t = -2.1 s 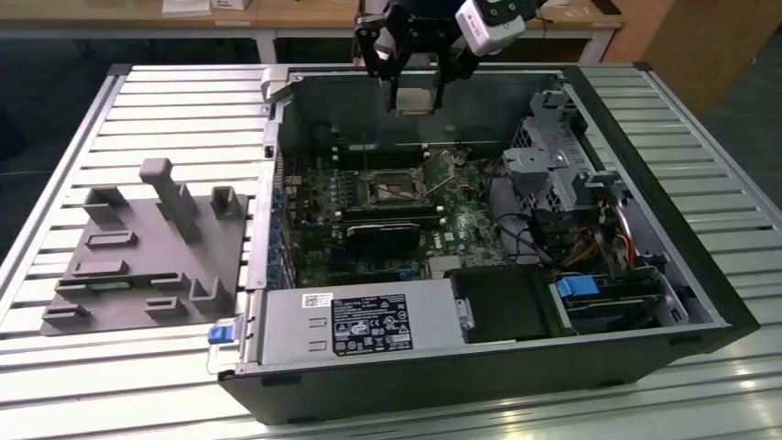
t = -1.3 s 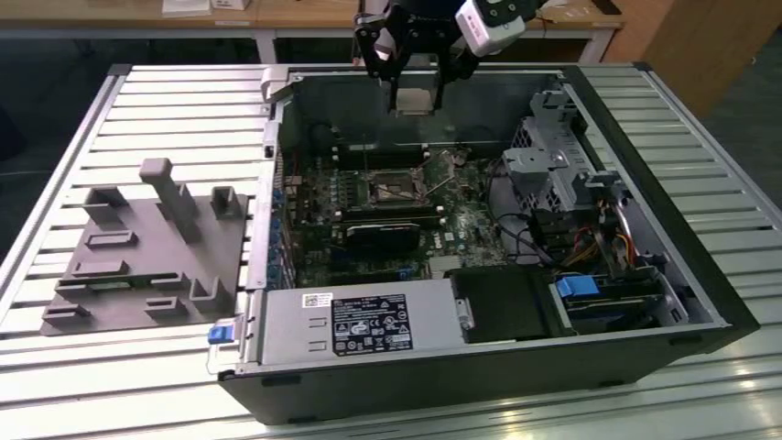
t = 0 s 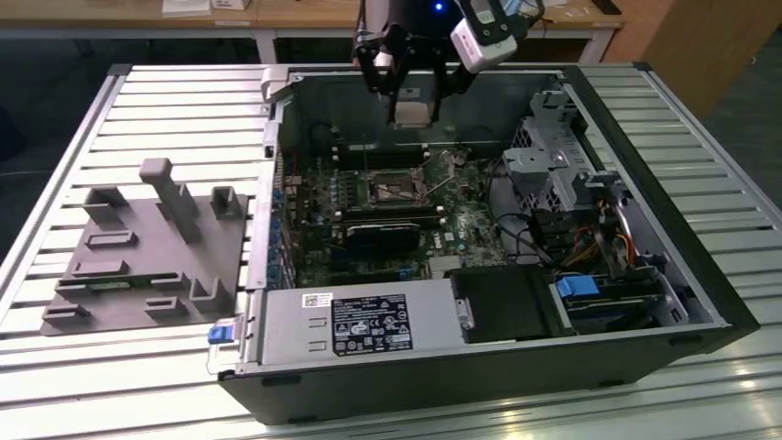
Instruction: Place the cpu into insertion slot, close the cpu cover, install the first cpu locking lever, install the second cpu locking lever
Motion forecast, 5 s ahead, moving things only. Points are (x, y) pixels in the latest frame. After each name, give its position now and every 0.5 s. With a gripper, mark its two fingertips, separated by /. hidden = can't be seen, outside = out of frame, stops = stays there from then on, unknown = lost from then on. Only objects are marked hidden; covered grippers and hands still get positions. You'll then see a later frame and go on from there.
square silver CPU: (412, 115) (411, 118) (411, 122) (410, 124) (409, 128) (409, 133) (409, 137) stops
gripper: (431, 117)/(395, 117) (430, 122)/(395, 122) (429, 124)/(394, 124) (429, 125)/(394, 125) (428, 129)/(394, 129) (427, 135)/(393, 134) (426, 139)/(393, 139) (427, 141)/(393, 140) (427, 144)/(394, 140) stops

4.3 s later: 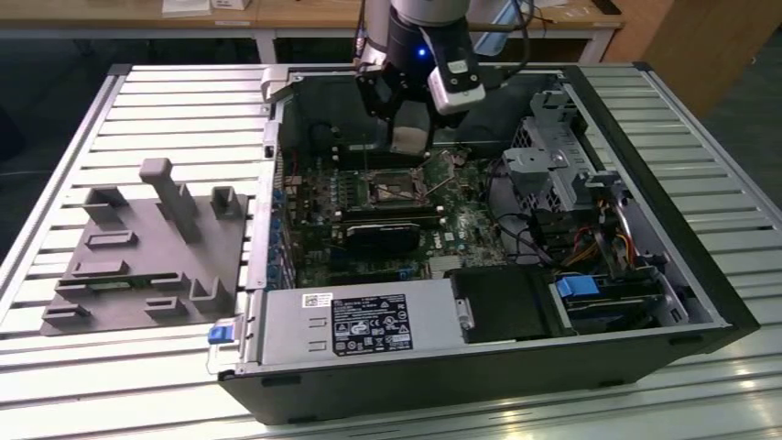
gripper: (428, 145)/(395, 140) (428, 147)/(396, 140) (429, 149)/(397, 140) (429, 151)/(398, 140) (429, 153)/(399, 140) (429, 155)/(401, 141) (429, 157)/(402, 141) (428, 159)/(404, 142) stops

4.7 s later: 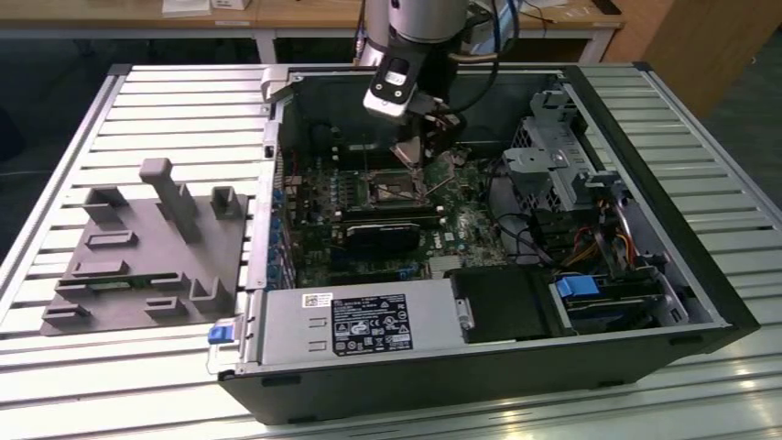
square silver CPU: (411, 152) (411, 153) (411, 155) (411, 156) (411, 157) (411, 159) (410, 160) (409, 163) (408, 165) stops
gripper: (427, 164)/(408, 144) (426, 166)/(410, 145) (425, 168)/(411, 146) (424, 170)/(413, 147) (423, 172)/(415, 149) (421, 174)/(416, 151) (420, 175)/(416, 152) (419, 177)/(414, 154) (417, 180)/(413, 157) (415, 182)/(411, 159) (412, 185)/(408, 162)

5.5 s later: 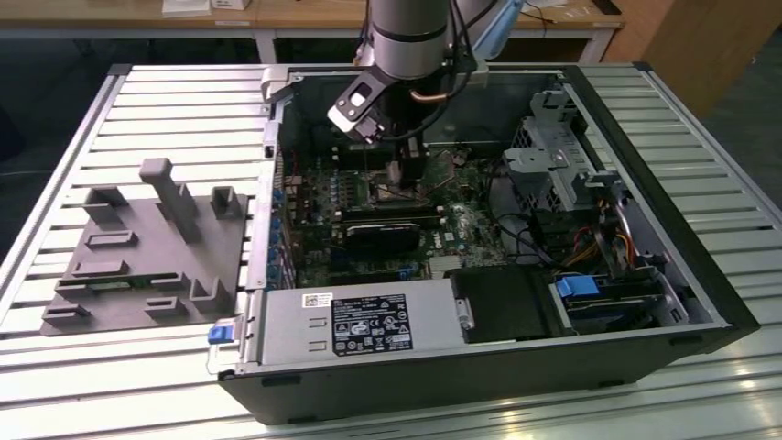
gripper: (409, 186)/(405, 164) (406, 189)/(402, 166) (404, 191)/(400, 168) (402, 192)/(399, 170) (401, 193)/(398, 171) (400, 195)/(397, 173) stops

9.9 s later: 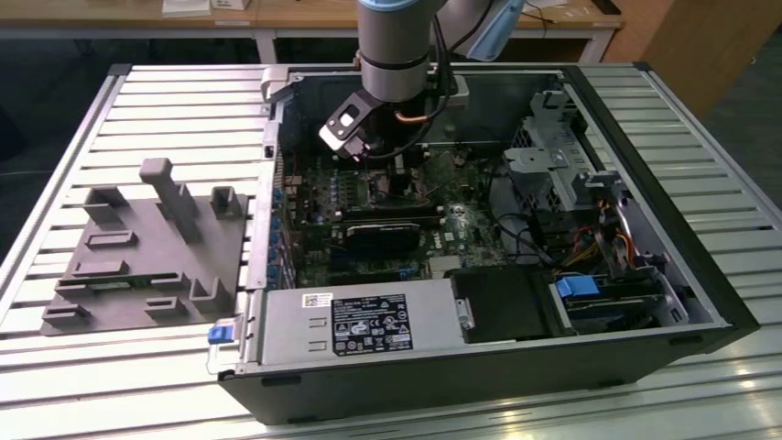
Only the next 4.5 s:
gripper: (397, 195)/(395, 179) (397, 195)/(395, 179) (397, 195)/(395, 179) (397, 194)/(395, 178) (397, 194)/(395, 179) (397, 191)/(396, 183) (396, 187)/(396, 186) (396, 186)/(396, 186) (397, 181)/(397, 180) (398, 173)/(398, 172)

